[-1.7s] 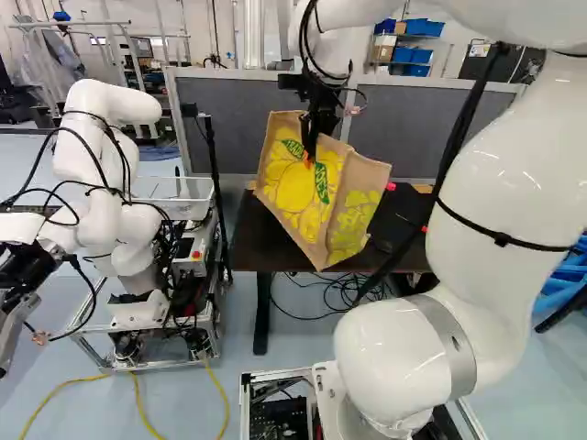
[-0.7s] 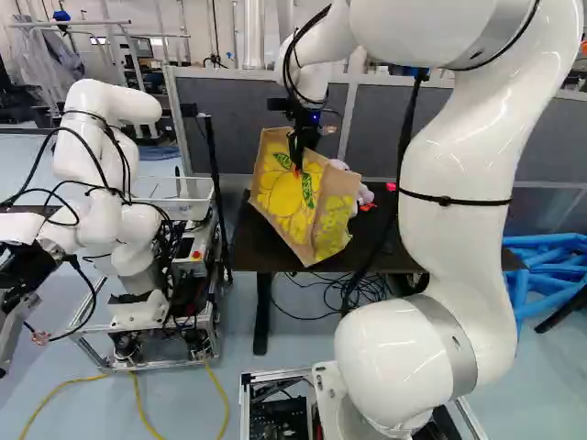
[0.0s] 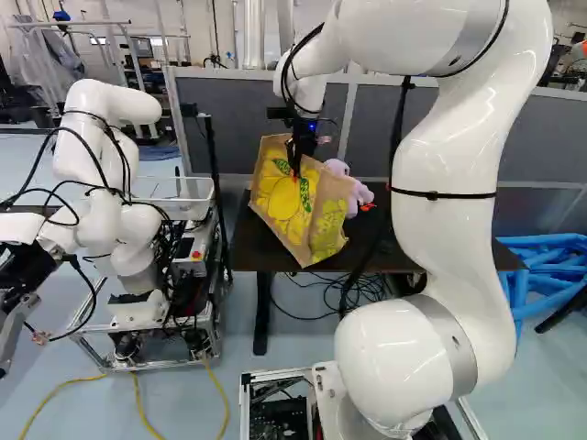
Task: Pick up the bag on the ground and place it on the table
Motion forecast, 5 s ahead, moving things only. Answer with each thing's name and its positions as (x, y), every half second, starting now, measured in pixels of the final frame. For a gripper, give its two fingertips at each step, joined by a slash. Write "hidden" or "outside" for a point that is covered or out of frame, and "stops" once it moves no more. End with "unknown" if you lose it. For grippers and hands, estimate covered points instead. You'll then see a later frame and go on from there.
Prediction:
lemon-print tote bag: (300, 201) (300, 204) (300, 206) (300, 206) (300, 206) (300, 206) (300, 206) (299, 203) (297, 197) (294, 189) (291, 182)
robot's right gripper: (295, 182)/(296, 182) (290, 182)/(301, 180) (279, 179)/(312, 174) (280, 175)/(313, 169) (281, 168)/(316, 163) (283, 161)/(319, 157) (284, 156)/(321, 152) stops

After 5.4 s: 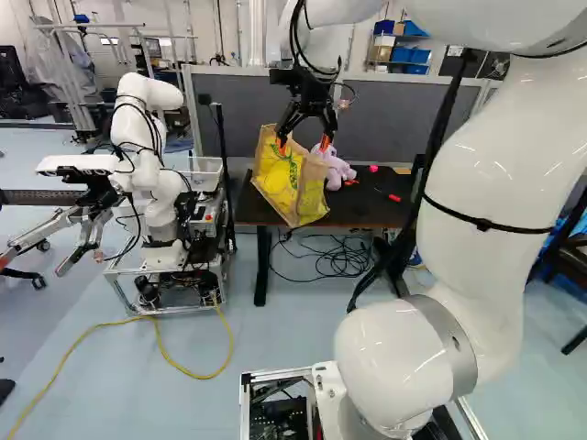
robot's right gripper: (284, 156)/(321, 152) (284, 156)/(321, 152) (284, 156)/(321, 152) (284, 158)/(321, 153) (284, 162)/(321, 157) (286, 167)/(322, 162) (288, 173)/(324, 168) (291, 180)/(327, 174) (294, 186)/(331, 181) (298, 190)/(335, 187) (300, 193)/(339, 191)

